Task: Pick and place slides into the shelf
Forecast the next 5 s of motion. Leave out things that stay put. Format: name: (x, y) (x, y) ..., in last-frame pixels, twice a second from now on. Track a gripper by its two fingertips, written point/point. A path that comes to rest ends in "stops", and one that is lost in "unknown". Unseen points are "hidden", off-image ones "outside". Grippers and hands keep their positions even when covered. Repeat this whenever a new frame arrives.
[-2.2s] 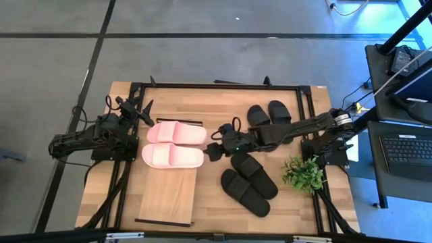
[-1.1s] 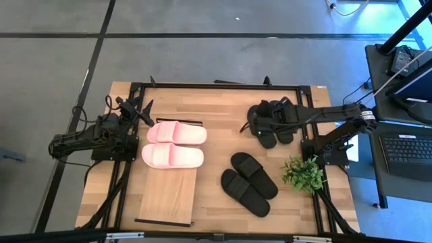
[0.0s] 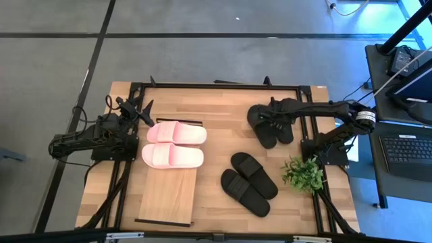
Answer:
small black slide: (281, 122) (281, 122) (280, 121) (280, 121) (280, 121) (280, 121) (280, 120) (280, 119) (264, 124) (242, 147) (232, 161)
robot's right gripper: (281, 122)/(286, 113) (279, 117)/(284, 108) (279, 117)/(283, 108) (279, 117)/(283, 109) (279, 117)/(283, 109) (279, 117)/(283, 109) (280, 116)/(282, 110) (288, 111)/(289, 111) (270, 113)/(270, 113) (240, 147)/(240, 146) (226, 156)/(226, 156)

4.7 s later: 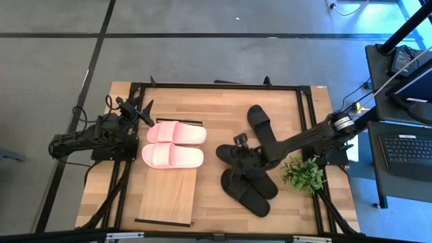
small black slide: (238, 159) (228, 162) (225, 164) stops
robot's right gripper: (236, 152)/(236, 152) (221, 158)/(220, 158) (218, 159)/(218, 158) (218, 159)/(217, 158) (218, 159)/(218, 158) (221, 161)/(217, 156) (224, 160)/(221, 153) (237, 175)/(237, 167) (242, 182)/(241, 174) (239, 184)/(239, 175) (239, 188)/(238, 174)

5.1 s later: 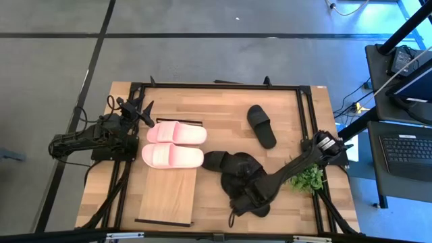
small black slide: (225, 163) (225, 161) (225, 161) (225, 161) (225, 160) (220, 160) (213, 160) (207, 159) (204, 155) (203, 149) (201, 148)
large black slide: (245, 192) (245, 191) (245, 191) (245, 191) (245, 191) (243, 191) (240, 189) (236, 186) stops
robot's right gripper: (240, 189)/(238, 175) (240, 182)/(237, 172) (241, 179)/(238, 169) (246, 171)/(244, 162) (245, 168)/(245, 163) (240, 166)/(240, 164) (225, 163)/(224, 160) (220, 160)/(220, 158) (221, 157)/(221, 155) (218, 146)/(217, 144) (213, 145)/(212, 143)

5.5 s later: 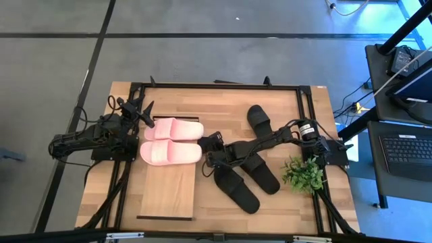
robot's right gripper: (216, 151)/(213, 145) (217, 156)/(214, 147) (231, 159)/(228, 150) (220, 151)/(220, 141) (221, 152)/(222, 143) (219, 150)/(220, 140) (216, 150)/(217, 141) (222, 145)/(223, 136) (237, 127)/(239, 117) (251, 124)/(251, 114) (258, 124)/(258, 115)

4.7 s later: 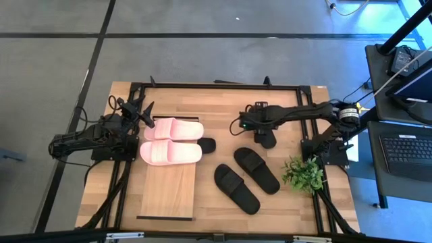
small black slide: (261, 126) (260, 126) (259, 123) (252, 121) (242, 146) (233, 167) (226, 174) (222, 176) (218, 178) (215, 176) (215, 175)
robot's right gripper: (258, 126)/(258, 117) (255, 124)/(256, 115) (257, 115)/(257, 114) (251, 111)/(251, 110) (236, 138)/(236, 138) (226, 160)/(226, 159) (219, 168)/(219, 167) (211, 174)/(211, 174) (209, 174)/(208, 174) (206, 173)/(205, 173) (205, 172)/(204, 171)

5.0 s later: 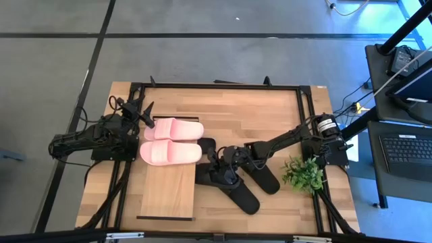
robot's right gripper: (205, 172)/(204, 171) (206, 173)/(203, 169) (207, 172)/(203, 167) (207, 174)/(202, 169) (213, 171)/(208, 165) (229, 167)/(230, 159) (232, 175)/(236, 171) (233, 176)/(237, 172) (232, 179)/(239, 170) (230, 179)/(240, 173) (227, 178)/(235, 174)

